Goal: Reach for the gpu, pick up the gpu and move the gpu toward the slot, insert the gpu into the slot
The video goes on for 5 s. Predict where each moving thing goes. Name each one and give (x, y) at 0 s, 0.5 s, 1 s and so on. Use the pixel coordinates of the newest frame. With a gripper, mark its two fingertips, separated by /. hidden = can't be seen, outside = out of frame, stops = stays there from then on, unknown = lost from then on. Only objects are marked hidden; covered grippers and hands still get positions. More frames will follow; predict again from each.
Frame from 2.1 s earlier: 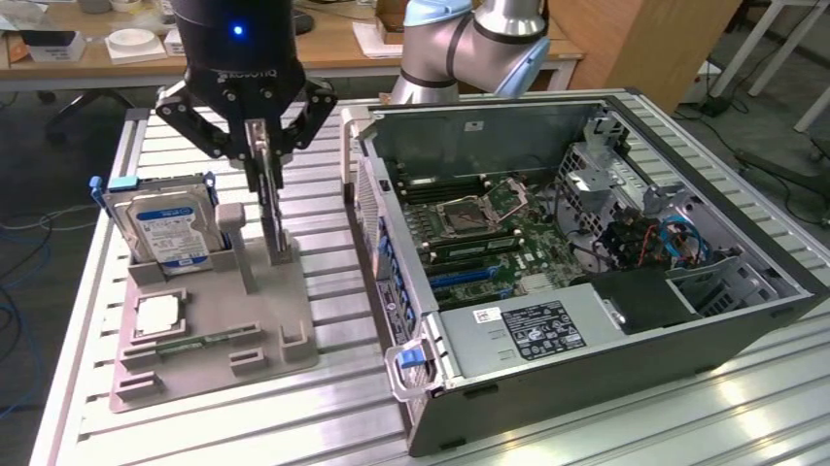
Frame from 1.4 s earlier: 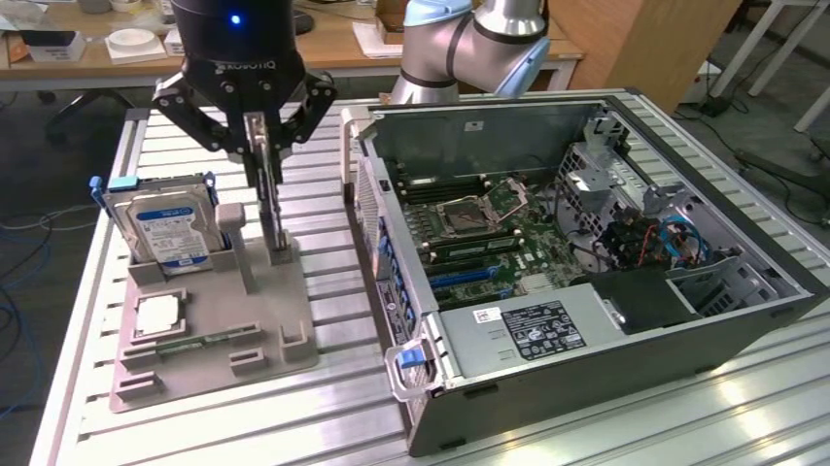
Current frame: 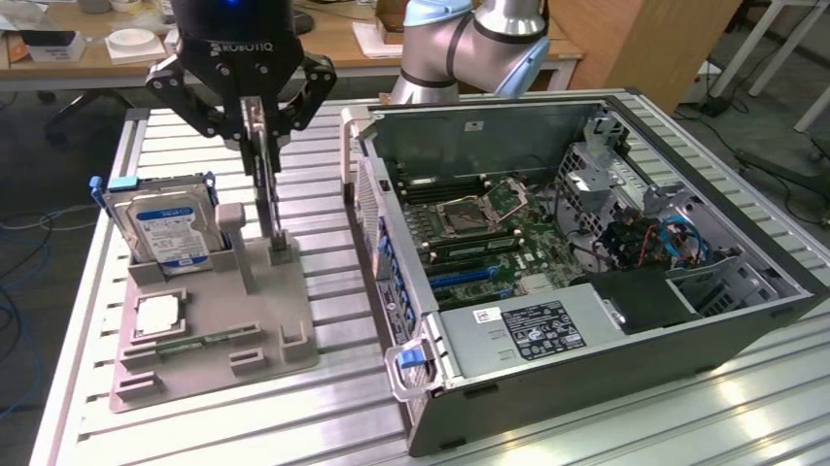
graphics card: (266, 175) (269, 173) (276, 171) (287, 170) (297, 168) (306, 167) (313, 166) (321, 165) (329, 164) (338, 164) (346, 163)
gripper: (272, 172)/(253, 173) (274, 171)/(255, 173) (282, 170)/(263, 172) (292, 169)/(274, 171) (302, 168)/(283, 170) (311, 167)/(293, 169) (317, 166)/(299, 168) (324, 165)/(306, 166) (332, 164)/(314, 165) (341, 163)/(323, 165) (349, 162)/(332, 164)

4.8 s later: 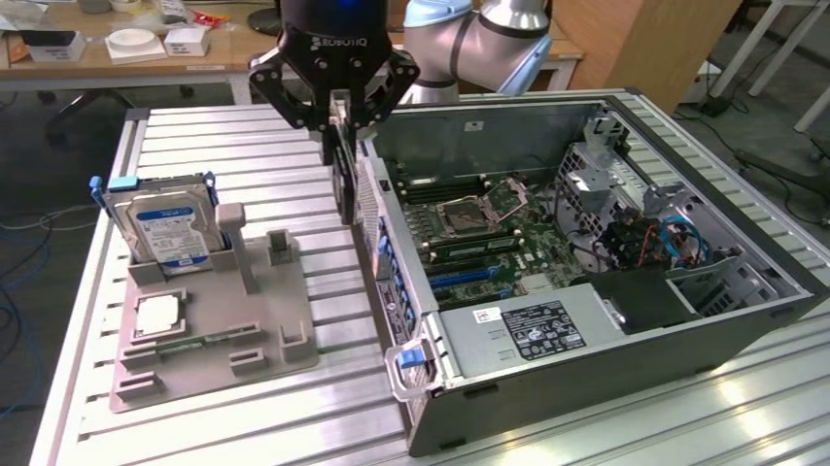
graphics card: (342, 163) (352, 162) (361, 161) (372, 160) (381, 160) (390, 158) (400, 157) (408, 156) (416, 155) (426, 154) (435, 153)
gripper: (346, 162)/(328, 164) (355, 162)/(337, 163) (364, 161)/(347, 162) (374, 160)/(357, 161) (383, 159)/(366, 160) (391, 158)/(374, 160) (399, 157)/(383, 159) (407, 157)/(391, 158) (416, 156)/(400, 157) (425, 155)/(409, 156) (435, 154)/(419, 156)

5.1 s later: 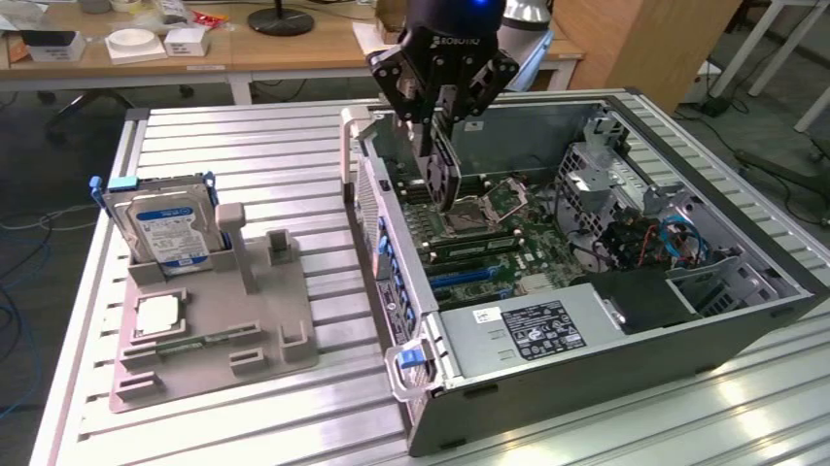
graphics card: (437, 153) (447, 152) (456, 151) (465, 150) (474, 148) (483, 147) (493, 146) (502, 144) (511, 144) (519, 143) (527, 142)
gripper: (436, 154)/(421, 155) (446, 153)/(430, 154) (454, 152)/(439, 154) (463, 151)/(448, 153) (472, 151)/(457, 152) (482, 150)/(467, 151) (492, 149)/(477, 150) (500, 148)/(486, 149) (509, 147)/(495, 148) (519, 146)/(505, 147) (528, 145)/(514, 147)

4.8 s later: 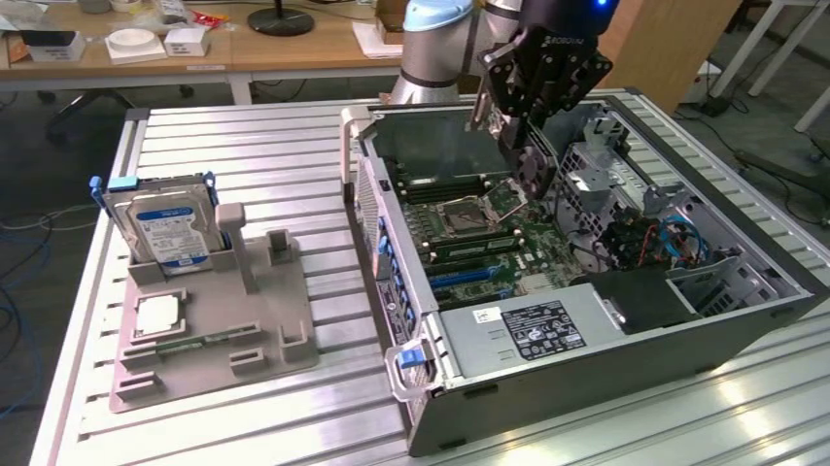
graphics card: (524, 142) (532, 141) (539, 140) (546, 140) stops
gripper: (524, 146)/(510, 147) (532, 145)/(519, 146) (541, 144)/(527, 145) (550, 143)/(536, 145) (556, 143)/(543, 144) stops

